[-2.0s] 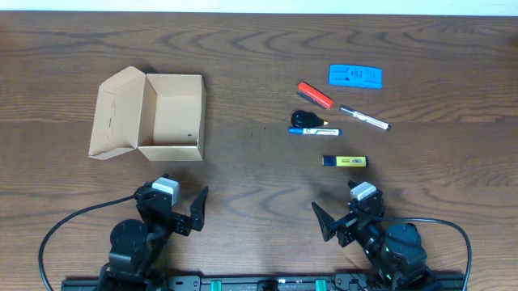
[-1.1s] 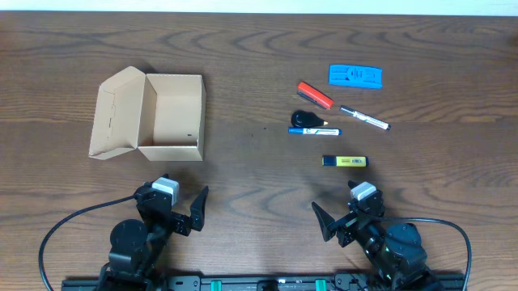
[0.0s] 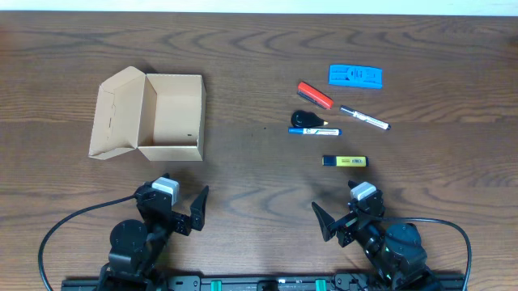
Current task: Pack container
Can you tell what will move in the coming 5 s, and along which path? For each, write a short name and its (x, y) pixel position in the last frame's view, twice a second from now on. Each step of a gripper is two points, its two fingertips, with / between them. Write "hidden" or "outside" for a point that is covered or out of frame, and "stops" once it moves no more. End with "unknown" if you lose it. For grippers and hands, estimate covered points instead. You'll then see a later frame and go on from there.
open cardboard box: (150, 116) (150, 116) (150, 116) (148, 115) (159, 115) (191, 114) (222, 114) (242, 116) (244, 120) stops
robot's left gripper: (170, 171)/(208, 186) (167, 160)/(207, 174) (169, 108)/(209, 121) (183, 112)/(218, 124) (202, 124)/(203, 124) (233, 146)/(234, 147) (240, 154)/(240, 154) (241, 161)/(241, 162) (243, 143)/(241, 179) (230, 117)/(246, 156) (165, 124)/(203, 145)

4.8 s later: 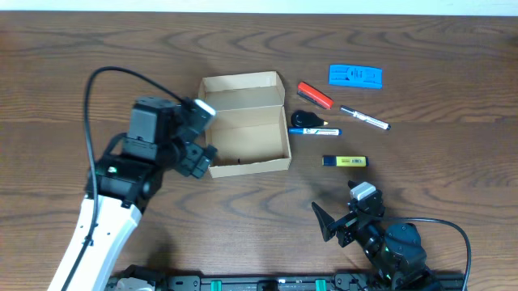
robot's left gripper: (183, 114)/(217, 142) (164, 125)/(203, 149) stops
robot's right gripper: (314, 205)/(348, 184) (314, 205)/(348, 184) (314, 205)/(348, 184) (312, 203)/(345, 183) (309, 201)/(338, 186) (335, 146)/(375, 139) (356, 90)/(395, 75) (358, 77)/(385, 52) (355, 78)/(374, 50) (351, 85)/(368, 58) (351, 83)/(361, 67)

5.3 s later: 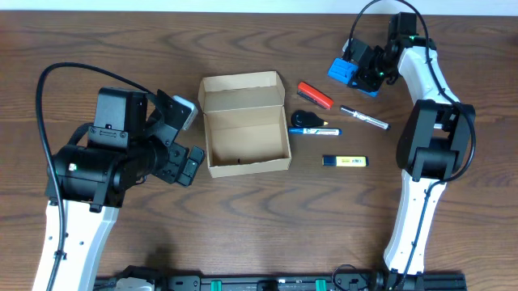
blue whiteboard eraser: (355, 77) (355, 77) (314, 65) (264, 88) (247, 130) (243, 149) (243, 155) stops
robot's right gripper: (352, 83)/(360, 70) (352, 80)/(362, 70) (321, 51)/(331, 37) (248, 99)/(253, 80) (247, 143)/(249, 126) (242, 157)/(243, 141) (241, 162)/(242, 140) (251, 136)/(254, 109) (312, 94)/(328, 68) (320, 82)/(342, 60) (312, 103)/(330, 86)

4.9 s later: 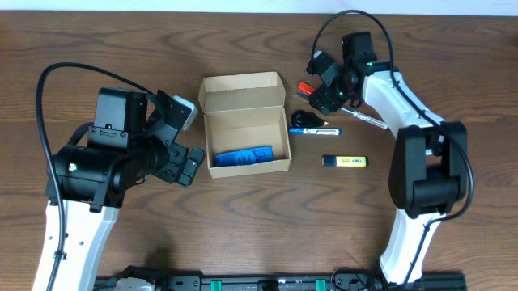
red stapler: (315, 95) (318, 90) (321, 84) (321, 58) (265, 103) (241, 127) (231, 129) (241, 140) stops
robot's right gripper: (313, 103)/(331, 85) (310, 102)/(324, 91) (313, 99)/(319, 95) (313, 62)/(319, 57) (262, 108)/(265, 101) (240, 134)/(241, 127) (232, 133)/(232, 126) (230, 137)/(231, 118) (234, 128)/(237, 110) (296, 92)/(307, 74) (320, 104)/(339, 81)

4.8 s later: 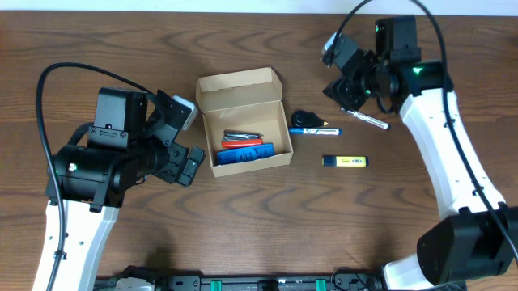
black correction tape dispenser: (308, 119) (308, 119) (308, 119) (308, 119) (308, 120) (310, 108) (312, 95) (307, 90) (274, 113) (241, 137) (232, 142)
robot's right gripper: (325, 91)/(342, 71) (320, 128)/(338, 106) (319, 122)/(339, 100) (302, 125)/(321, 101) (297, 126)/(315, 104) (299, 122)/(311, 109) (300, 118)/(310, 109) (303, 78)/(315, 67) (246, 120)/(252, 105) (230, 147)/(231, 132) (227, 151)/(228, 136)

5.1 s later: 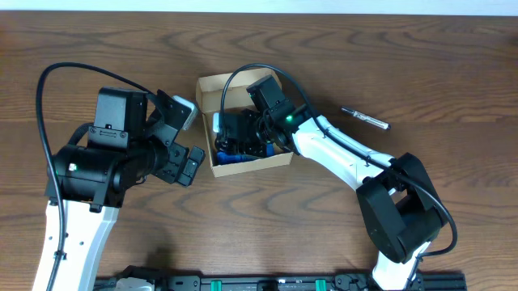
robot's right gripper: (227, 153)/(227, 134) (233, 143)/(237, 111) (298, 140)/(315, 103) (327, 150)/(345, 122) (334, 155)/(355, 130) (331, 164)/(358, 136) (339, 177)/(368, 150) (336, 178)/(364, 155) (337, 183)/(360, 160) (343, 179)/(361, 150) (336, 175)/(353, 148)

